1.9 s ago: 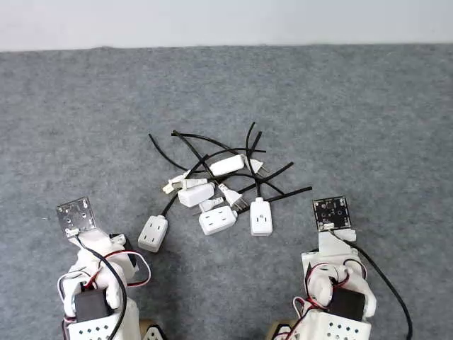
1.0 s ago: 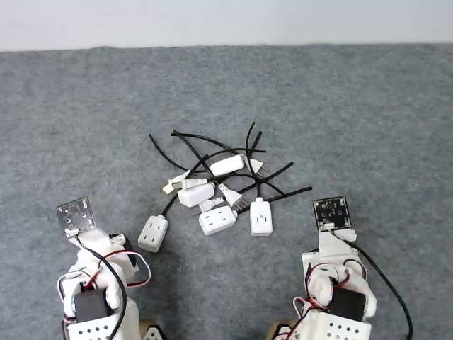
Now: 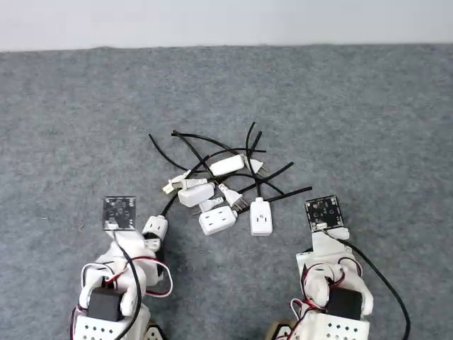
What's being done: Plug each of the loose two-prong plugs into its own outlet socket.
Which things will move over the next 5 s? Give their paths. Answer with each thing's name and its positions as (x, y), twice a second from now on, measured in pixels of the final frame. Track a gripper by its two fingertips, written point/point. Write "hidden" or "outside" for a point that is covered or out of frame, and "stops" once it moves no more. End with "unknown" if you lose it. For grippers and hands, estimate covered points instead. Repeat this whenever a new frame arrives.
left gripper: (144, 238)/(151, 239) (147, 237)/(155, 239) (144, 227)/(152, 227) (142, 213)/(149, 214) (138, 213)/(146, 213) (136, 224)/(149, 226) (143, 227)/(160, 231) (143, 227)/(166, 232) (142, 227)/(172, 233) (142, 229)/(172, 236) (142, 226)/(164, 235)
right gripper: (308, 253)/(316, 251) (309, 234)/(317, 233) (311, 234)/(319, 232) stops

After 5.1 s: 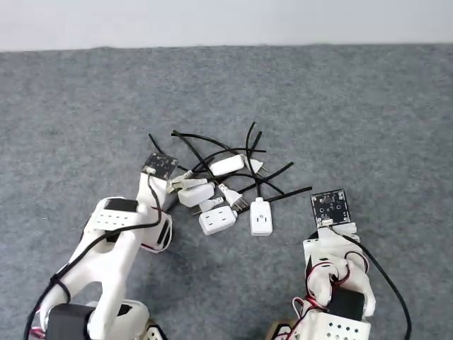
left gripper: (142, 224)/(162, 233) (147, 207)/(168, 215) (147, 211)/(169, 216) (153, 222)/(178, 227) (160, 233)/(188, 237) (162, 238)/(190, 242) (159, 236)/(183, 237) stops
right gripper: (314, 235)/(321, 234) (314, 235)/(321, 234) (314, 235)/(321, 234) (303, 230)/(313, 227) (293, 225)/(304, 221) (275, 216)/(288, 210) (244, 199)/(259, 192) (224, 191)/(241, 183) (221, 197)/(239, 188) (222, 199)/(238, 190) (224, 200)/(237, 193)

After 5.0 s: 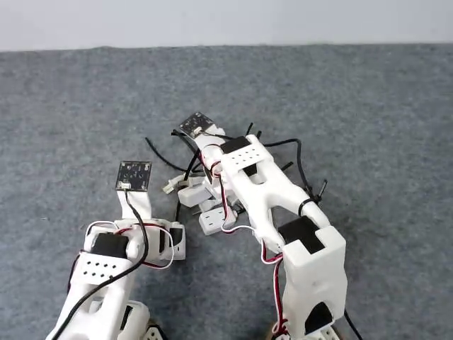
white two-prong plug: (231, 196) (226, 187) (229, 173) (231, 171) (196, 197) (197, 198) hidden hidden hidden hidden hidden
white two-prong plug: (197, 181) (197, 180) (188, 178) (184, 181) hidden hidden hidden hidden hidden hidden hidden
left gripper: (158, 237)/(180, 238) (158, 237)/(180, 238) (151, 229)/(165, 230) (149, 222)/(163, 223) (152, 219)/(167, 224) (153, 223)/(166, 229) (147, 225)/(157, 230) (115, 206)/(123, 207) stops
right gripper: (224, 200)/(237, 193) (222, 193)/(234, 185) (224, 179)/(238, 171) (226, 178)/(241, 171) (193, 205)/(207, 196) (194, 206)/(207, 197) (194, 210)/(207, 201) (188, 223)/(202, 215) (179, 230)/(193, 222) (175, 233)/(188, 225) (175, 234)/(189, 227)

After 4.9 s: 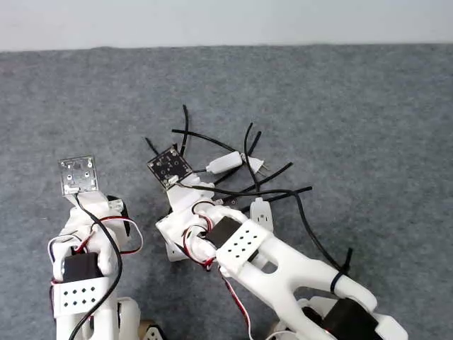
white outlet socket: (176, 242) (176, 243) (176, 244) (179, 247) (183, 253) (189, 259) (193, 264) hidden hidden hidden hidden
white two-prong plug: hidden (184, 229) (187, 233) (184, 239) (183, 244) (189, 249) (192, 253) (193, 250) (197, 248) (273, 208) hidden
white two-prong plug: hidden hidden hidden hidden hidden hidden (170, 182) (161, 189) (157, 194) stops
right gripper: (175, 234)/(188, 226) (176, 237)/(190, 230) (179, 242)/(193, 235) (178, 248)/(192, 240) (180, 254)/(193, 245) (184, 260)/(197, 250) (187, 264)/(200, 254) (189, 263)/(201, 252) (196, 257)/(209, 247) (242, 232)/(257, 224) (380, 213)/(397, 216)

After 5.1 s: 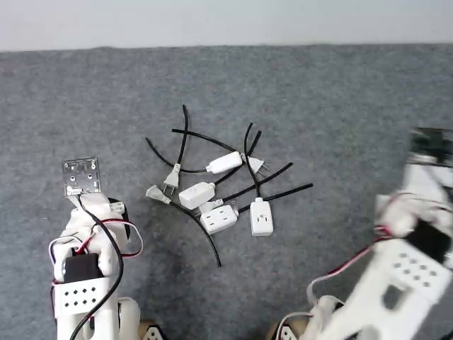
left gripper: (115, 206)/(124, 208) (122, 208)/(131, 210) (134, 212)/(144, 214) (146, 216)/(158, 218) (152, 219)/(164, 221) (147, 220)/(156, 223) stops
right gripper: (410, 211)/(427, 216) outside outside outside (305, 192)/(328, 191) (253, 209)/(274, 202) (255, 213)/(276, 206) (258, 216)/(281, 210) (258, 220)/(280, 213) stops

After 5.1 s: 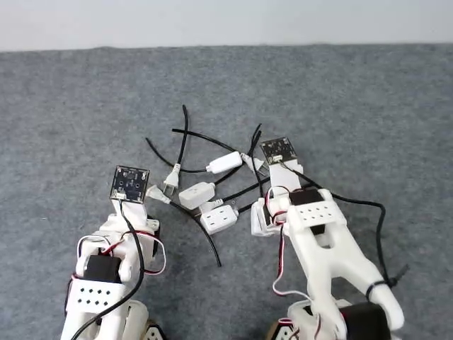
white outlet socket: (262, 217) (252, 215) (251, 214) (245, 212) (238, 210) (237, 213) (257, 223) (280, 233) (282, 236) (280, 238) (266, 243)
white outlet socket: (219, 219) (219, 219) (218, 219) (216, 218) (214, 217) (209, 217) (206, 219) stops
right gripper: (259, 222)/(282, 216) (267, 222)/(286, 217) (262, 217)/(283, 212) (249, 216)/(269, 210) (234, 215)/(253, 208) (228, 216)/(247, 208) (246, 223)/(265, 215) (270, 228)/(289, 220) (271, 226)/(291, 219) (284, 230)/(303, 225) (265, 231)/(285, 225)

